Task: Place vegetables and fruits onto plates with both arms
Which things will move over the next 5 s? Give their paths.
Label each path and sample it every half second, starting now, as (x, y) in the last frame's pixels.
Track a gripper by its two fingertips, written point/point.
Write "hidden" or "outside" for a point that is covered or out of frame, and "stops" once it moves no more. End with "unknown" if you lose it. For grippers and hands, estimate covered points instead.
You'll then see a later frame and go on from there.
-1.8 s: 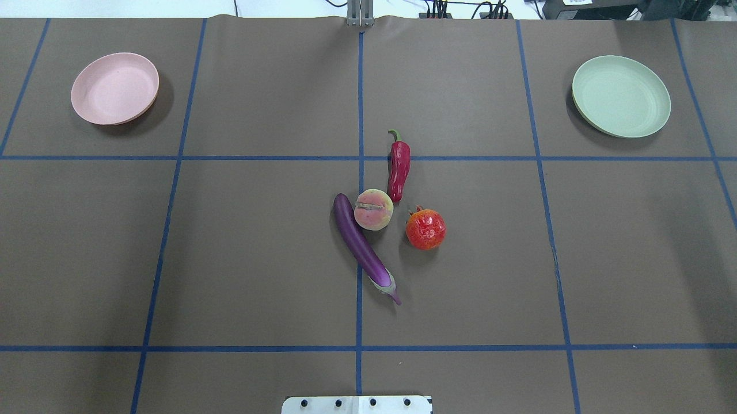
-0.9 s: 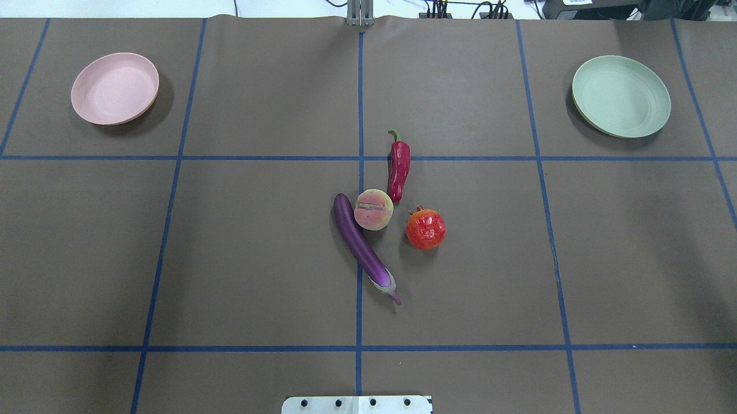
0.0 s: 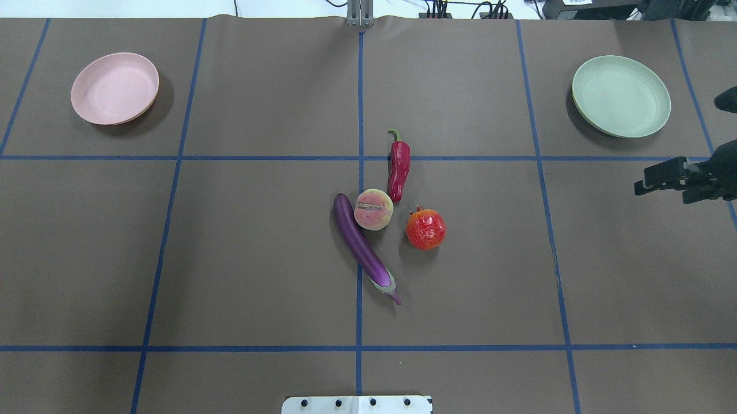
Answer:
red pomegranate: (426, 229) (426, 229) (426, 229) (426, 229) (426, 229) (426, 229) (426, 229) (436, 207) (511, 143) (558, 121) (593, 113)
robot's right gripper: (637, 191)/(682, 198) (561, 208)/(607, 217) (457, 216)/(503, 225) (407, 220)/(451, 229) (400, 221)/(444, 228) (404, 223)/(446, 227) (408, 227)/(450, 230) (414, 208)/(452, 211) (487, 142)/(524, 138) (576, 110)/(604, 98) (612, 104)/(638, 92)

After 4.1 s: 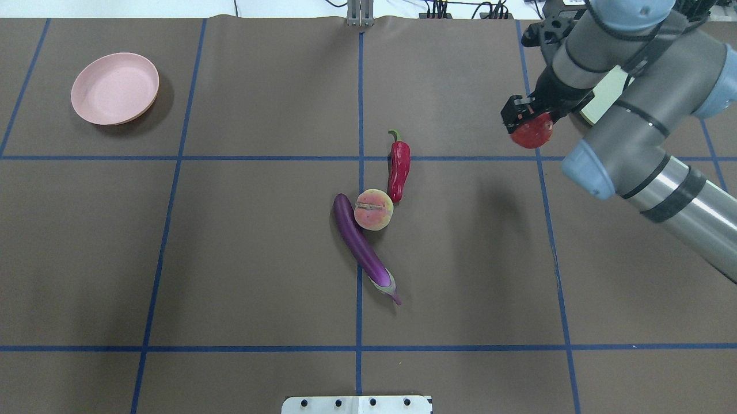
red pomegranate: (531, 128) (566, 119) (601, 111) (619, 108) stops
pink peach: (373, 209) (373, 209) (373, 209) (373, 209) (373, 209) (373, 209) (373, 209) (373, 209) (373, 209) (373, 209) (381, 188)
robot's right gripper: (510, 131)/(545, 124) (590, 109)/(616, 97) (611, 101)/(640, 89) (541, 94)/(578, 94) (431, 119)/(471, 130) (357, 169)/(400, 183) (353, 203)/(395, 213) (350, 205)/(392, 213) (351, 207)/(392, 215) (354, 212)/(392, 218) (361, 196)/(395, 198)

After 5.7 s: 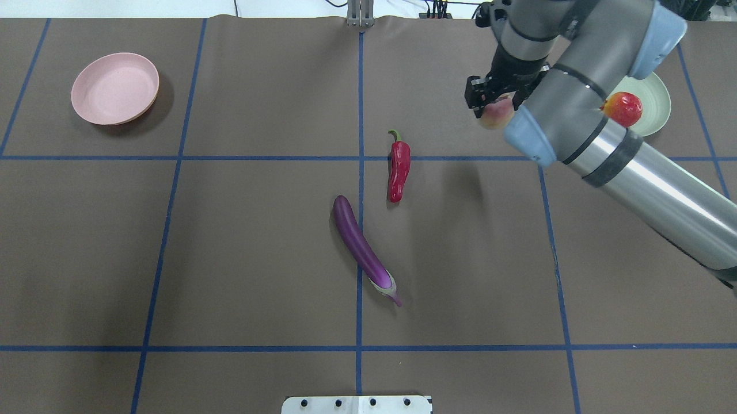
red pomegranate: (622, 109) (622, 109) (627, 112) (635, 116) stops
pink peach: (496, 110) (559, 92) (592, 87) (603, 92) stops
robot's left gripper: outside outside outside outside outside outside (61, 132)/(102, 133) (171, 173)/(215, 169) (239, 201)/(287, 192) (285, 223)/(330, 209) (307, 228)/(349, 212)
robot's right gripper: (476, 117)/(509, 110) (547, 97)/(573, 90) (598, 87)/(624, 79) (602, 83)/(633, 74) (579, 78)/(615, 73) (568, 86)/(605, 83) (578, 97)/(615, 93) (638, 122)/(677, 117) outside outside outside

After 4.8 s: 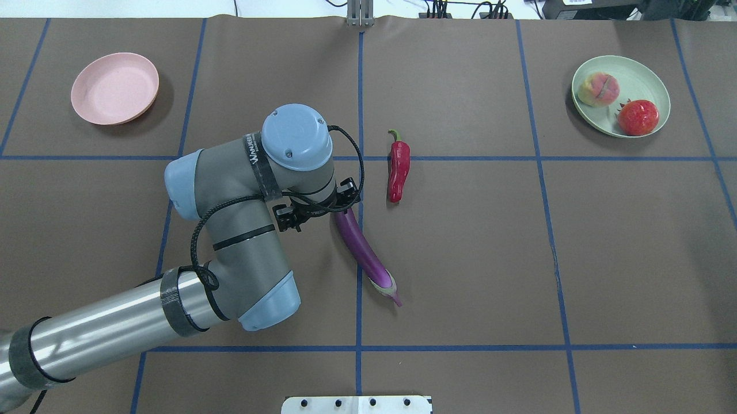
purple eggplant: (364, 248) (364, 248) (364, 248) (363, 246) (354, 232) (280, 181) (173, 125) (94, 100) (84, 100) hidden hidden
robot's left gripper: (300, 227)/(343, 211) (316, 233)/(357, 217) (333, 236)/(370, 219) (339, 235)/(362, 224) (337, 220)/(354, 214) (276, 156)/(293, 156) (170, 99)/(186, 107) (105, 85)/(116, 96) (98, 71)/(127, 91) (155, 74)/(194, 83) (270, 128)/(311, 123)

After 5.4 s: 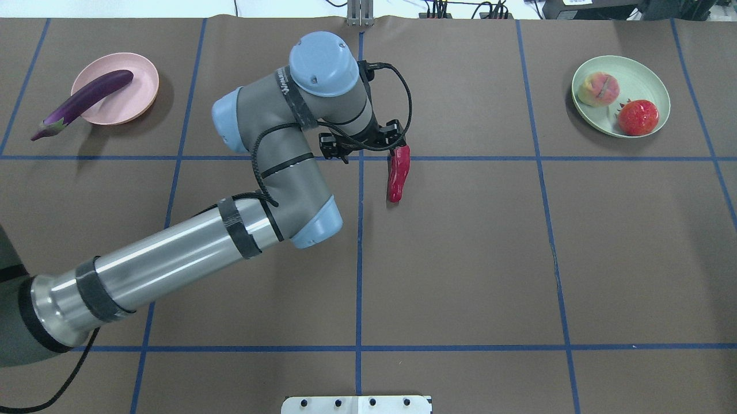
red chili pepper: (398, 169) (398, 169) (398, 169) (398, 169) (398, 169) (398, 167) (375, 131) (332, 94) (221, 64) (144, 65) (122, 85)
robot's left gripper: (350, 160)/(393, 153) (394, 172)/(435, 168) (384, 173)/(421, 170) (387, 186)/(420, 185) (392, 183)/(410, 183) (395, 181)/(408, 181) (396, 155)/(407, 155) (331, 105)/(342, 105) (208, 71)/(217, 75) (117, 58)/(124, 65) (76, 70)/(94, 90)

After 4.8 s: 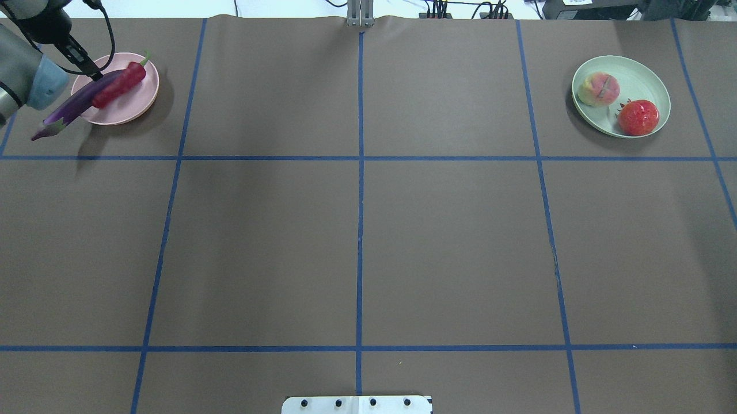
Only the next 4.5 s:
robot's left gripper: (89, 67)/(99, 79) (63, 70)/(88, 95) outside/(24, 78) outside outside outside outside stops

